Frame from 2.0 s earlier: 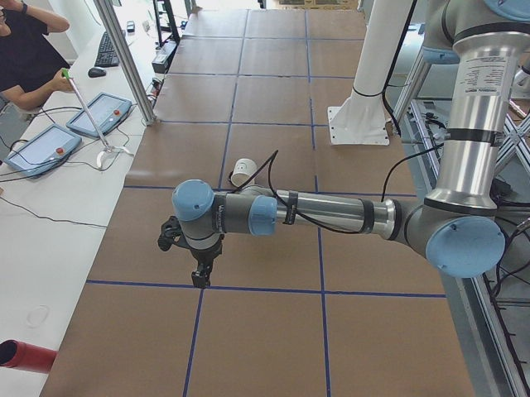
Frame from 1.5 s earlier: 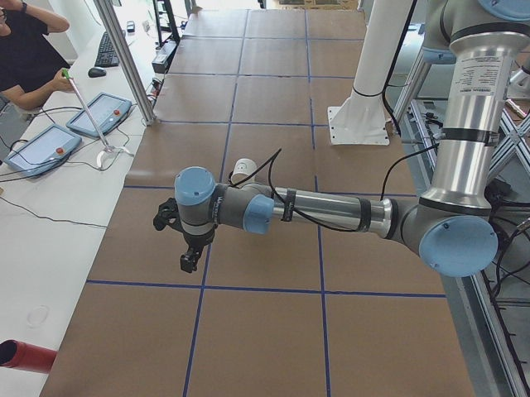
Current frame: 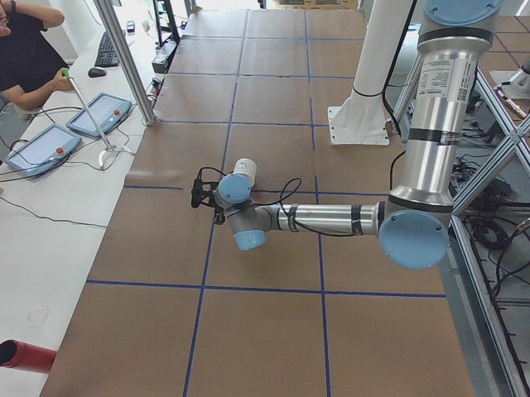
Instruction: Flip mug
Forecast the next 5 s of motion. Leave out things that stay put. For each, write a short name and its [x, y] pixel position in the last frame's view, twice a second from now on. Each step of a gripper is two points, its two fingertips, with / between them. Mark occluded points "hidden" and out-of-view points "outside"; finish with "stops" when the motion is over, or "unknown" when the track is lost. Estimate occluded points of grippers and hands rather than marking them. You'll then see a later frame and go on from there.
white mug with black handle: [243, 173] [243, 173] [243, 173] [243, 173] [243, 172] [243, 169] [242, 158] [240, 148] [238, 122] [243, 113] [249, 106]
robot's left gripper: [217, 214]/[219, 190] [225, 197]/[221, 175] [230, 186]/[224, 165] [237, 179]/[231, 159] [239, 177]/[233, 158] [238, 168]/[236, 159] [242, 155]/[242, 154] [241, 136]/[240, 134] [234, 118]/[233, 117] [239, 106]/[239, 104] [248, 104]/[247, 103]

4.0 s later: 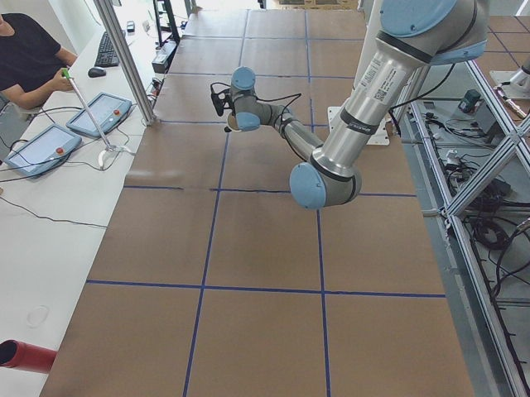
white mug with black handle: [238, 121] [243, 113] [249, 106] [252, 111] [255, 113] [257, 115] stops
robot's left gripper: [234, 118]/[233, 116] [239, 105]/[239, 104] [248, 104]/[248, 103] [251, 107]/[250, 107] [253, 111]/[253, 110] [255, 112]/[254, 108] [257, 109]/[255, 98] [251, 98]/[251, 86] [233, 101]/[239, 89] [214, 113]/[223, 102] [197, 146]/[208, 131]

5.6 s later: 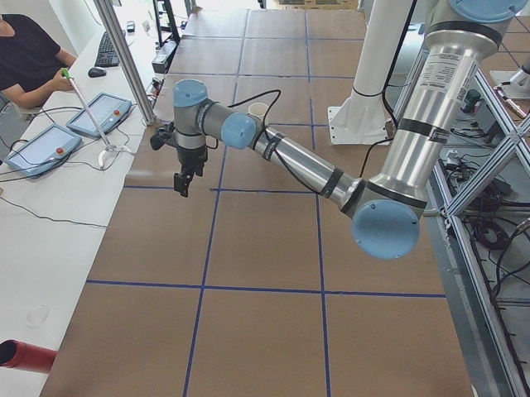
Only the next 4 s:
robot's left gripper: [184, 202]/[198, 183] [196, 267]/[210, 241] [207, 294]/[219, 266] [212, 292]/[223, 264] [217, 295]/[227, 266] stops

